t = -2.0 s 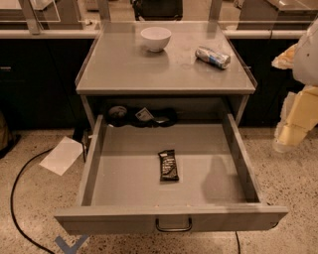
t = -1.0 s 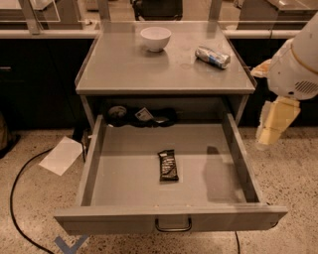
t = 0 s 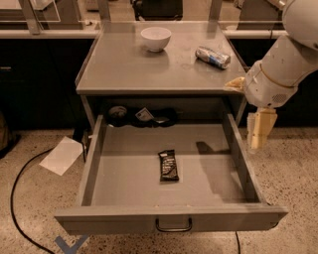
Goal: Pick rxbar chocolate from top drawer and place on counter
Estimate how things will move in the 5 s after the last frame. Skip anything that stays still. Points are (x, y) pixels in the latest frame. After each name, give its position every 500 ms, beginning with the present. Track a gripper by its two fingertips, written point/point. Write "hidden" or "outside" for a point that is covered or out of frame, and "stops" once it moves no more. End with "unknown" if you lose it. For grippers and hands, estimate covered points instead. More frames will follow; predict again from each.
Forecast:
yellow two-finger robot gripper: (224, 87)/(253, 151) (209, 89)/(245, 152) (195, 90)/(237, 153) (181, 94)/(229, 154) (171, 100)/(219, 155) (161, 107)/(210, 156) (154, 111)/(204, 156) (146, 123)/(194, 163) (146, 142)/(191, 180) (142, 142)/(190, 177) (138, 142)/(188, 174)

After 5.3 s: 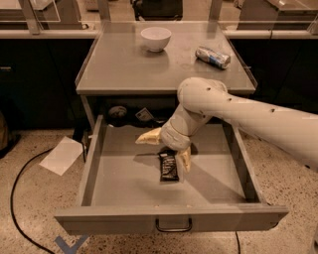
yellow two-finger robot gripper: (136, 142)/(187, 172) (137, 145)/(191, 173) (137, 146)/(192, 173) (138, 146)/(193, 173) (136, 147)/(192, 172) (134, 151)/(190, 172) (135, 157)/(191, 175) (136, 158)/(190, 175) (141, 159)/(195, 175) (145, 160)/(199, 175) (145, 160)/(199, 175)

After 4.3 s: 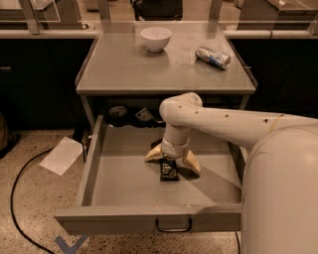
black rxbar chocolate bar: (168, 165) (168, 165) (168, 165) (170, 166) (175, 169) (176, 166) (176, 152) (176, 138) (177, 129) (178, 111) (179, 84)
yellow two-finger robot gripper: (145, 160)/(199, 175) (145, 160)/(199, 175) (145, 160)/(198, 175) (151, 162)/(194, 173) (166, 166)/(185, 171) (166, 162)/(186, 167) (166, 148)/(185, 154) (166, 135)/(185, 142) (167, 126)/(186, 133) (168, 109)/(187, 115) (169, 81)/(190, 87)

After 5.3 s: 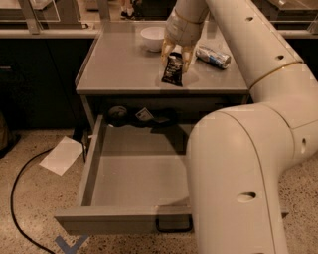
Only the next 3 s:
black rxbar chocolate bar: (173, 69) (171, 59) (168, 59) (164, 66) (159, 73) (158, 74) (154, 73)
yellow two-finger robot gripper: (163, 65)/(184, 72) (161, 55)/(181, 62) (159, 55)/(178, 63) (155, 62)/(174, 70) (150, 72)/(167, 77) (148, 71)/(167, 77) (144, 67)/(162, 76)

